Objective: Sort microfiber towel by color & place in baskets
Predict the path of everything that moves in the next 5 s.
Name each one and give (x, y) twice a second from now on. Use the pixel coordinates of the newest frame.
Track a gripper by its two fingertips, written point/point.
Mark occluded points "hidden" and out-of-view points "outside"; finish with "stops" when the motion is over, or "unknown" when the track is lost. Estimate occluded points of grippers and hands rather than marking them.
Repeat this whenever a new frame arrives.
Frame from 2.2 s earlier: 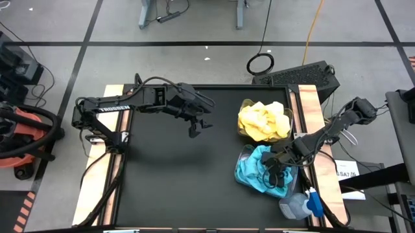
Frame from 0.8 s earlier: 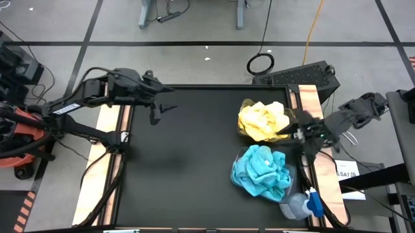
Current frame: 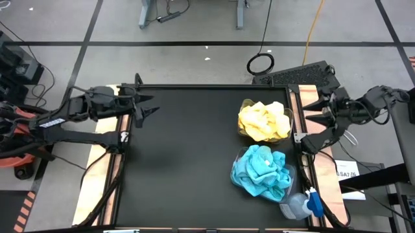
robot's left gripper: (154, 95)/(160, 106) (159, 105)/(164, 113) (159, 109)/(164, 116) (159, 114)/(164, 120) (161, 120)/(164, 125) (162, 123)/(166, 129) stops
robot's right gripper: (303, 119)/(300, 111) (304, 118)/(301, 111) (284, 132)/(283, 126) (276, 140)/(276, 134) (266, 146)/(267, 142) stops

